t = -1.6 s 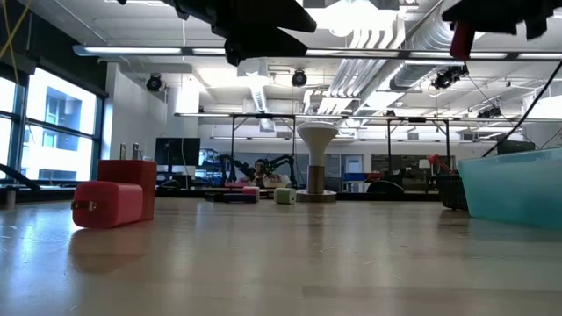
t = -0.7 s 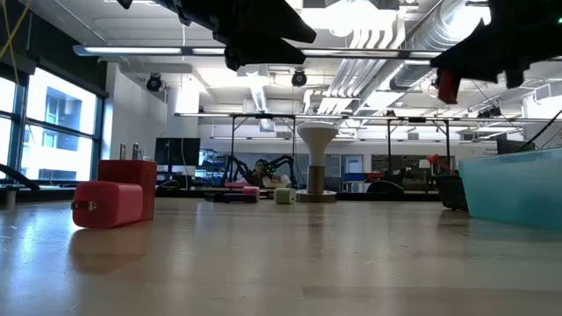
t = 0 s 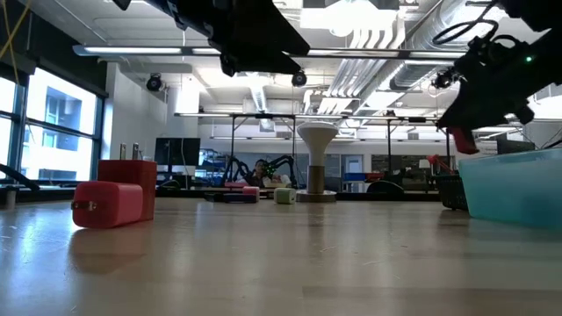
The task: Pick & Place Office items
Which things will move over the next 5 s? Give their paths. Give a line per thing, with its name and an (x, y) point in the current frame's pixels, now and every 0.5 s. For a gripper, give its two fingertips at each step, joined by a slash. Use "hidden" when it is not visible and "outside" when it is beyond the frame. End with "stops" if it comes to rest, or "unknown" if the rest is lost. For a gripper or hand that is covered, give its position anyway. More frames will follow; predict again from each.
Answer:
robot's left gripper: (299, 69)/(308, 52) (299, 70)/(308, 52) (299, 70)/(308, 52) (299, 70)/(308, 52) (265, 96)/(270, 89) (202, 144)/(200, 149) (198, 159)/(207, 158) (188, 174)/(199, 174) (184, 177)/(197, 177) (184, 186)/(202, 187) (203, 179)/(228, 175)
robot's right gripper: (440, 127)/(449, 131) (471, 149)/(481, 151) (472, 161)/(495, 162) (452, 135)/(478, 139) (415, 80)/(424, 99) (400, 80)/(405, 99) (388, 88)/(395, 106) stops

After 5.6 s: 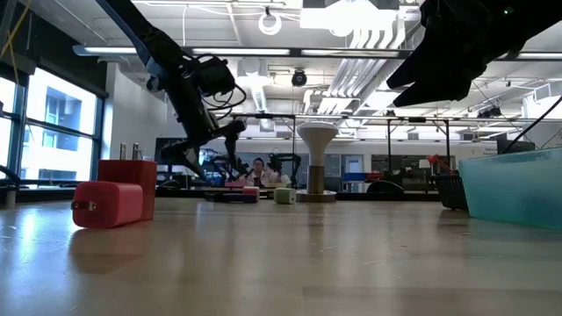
robot's left gripper: (207, 176)/(236, 167) (201, 180)/(231, 168) (195, 181)/(225, 170) (195, 206)/(225, 194) (205, 200)/(235, 191) (207, 199)/(236, 191) (201, 202)/(230, 193) (200, 203)/(229, 192) (205, 201)/(232, 189) (199, 188)/(228, 179) (194, 202)/(225, 195)

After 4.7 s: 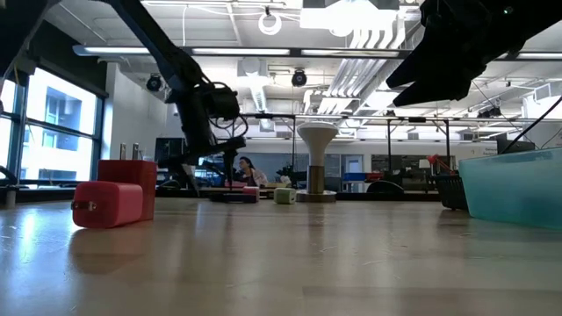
flat black rectangular item: (221, 197) (221, 197) (221, 197) (218, 197) (198, 196) (179, 196) (182, 196) (182, 196) (182, 196) (187, 196) (191, 196)
robot's left gripper: (198, 194)/(228, 186) (195, 201)/(226, 193) (201, 198)/(232, 191) (178, 202)/(212, 199) (160, 199)/(193, 200) (147, 192)/(174, 202) (152, 194)/(178, 203) (155, 194)/(182, 203) (157, 190)/(182, 203) (165, 196)/(184, 203) (172, 199)/(183, 203)

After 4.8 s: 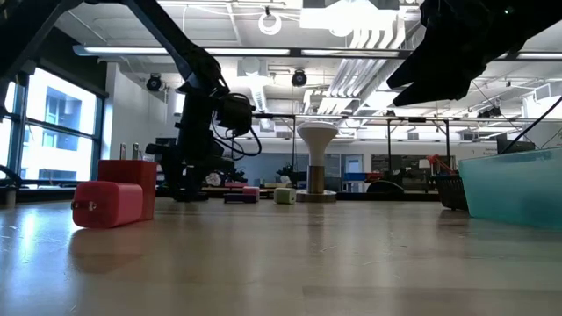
flat black rectangular item: (191, 196) (191, 196) (191, 196) (191, 196) (191, 196) (191, 196) (193, 196) (194, 196) (195, 195) (197, 191) (242, 95)
robot's left gripper: (171, 198)/(184, 203) (171, 198)/(183, 203) (167, 197)/(184, 204) (163, 199)/(184, 203) (166, 199)/(187, 204) (168, 199)/(189, 204) (174, 200)/(194, 203) (178, 199)/(197, 202) (187, 199)/(202, 201) (193, 187)/(202, 189) (245, 96)/(250, 92)

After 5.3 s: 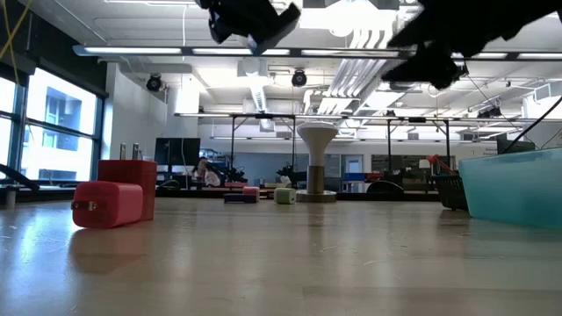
flat black rectangular item: (275, 32) (326, 19) (342, 6) (351, 16) (352, 18) (353, 21) (356, 28) (367, 46) (401, 69) (436, 92) (455, 112)
robot's left gripper: (278, 42)/(280, 30) (333, 22)/(335, 5) (355, 1)/outside (363, 12)/outside (365, 4)/outside (363, 8)/outside (363, 12)/outside (361, 19)/outside (336, 62)/(342, 33) (323, 79)/(327, 54) (318, 87)/(319, 63)
robot's right gripper: (387, 46)/(382, 77) outside outside outside outside outside outside (360, 4)/(351, 17) (393, 60)/(399, 65) (420, 80)/(427, 86) (437, 98)/(446, 102)

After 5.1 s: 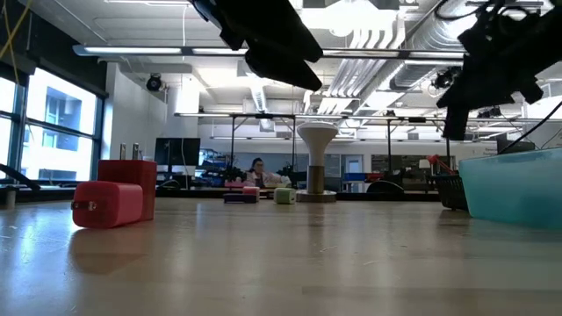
flat black rectangular item: (458, 116) (463, 142) hidden hidden hidden hidden hidden hidden hidden hidden hidden
robot's left gripper: (319, 86)/(318, 59) (319, 86)/(315, 55) (319, 86)/(315, 55) (319, 86)/(315, 55) (272, 115)/(271, 90) (245, 80)/(246, 65) (244, 113)/(248, 105) (244, 115)/(247, 107) (244, 115)/(248, 107) (241, 116)/(240, 104) (194, 138)/(170, 129)
robot's right gripper: (439, 107)/(448, 111) (452, 157)/(465, 154) (457, 166)/(476, 160) (487, 169)/(497, 165) (469, 139)/(471, 138) (431, 103)/(431, 103) (411, 105)/(411, 105) (400, 97)/(400, 97) (388, 90)/(389, 90) (375, 74)/(387, 71) (371, 80)/(383, 78)

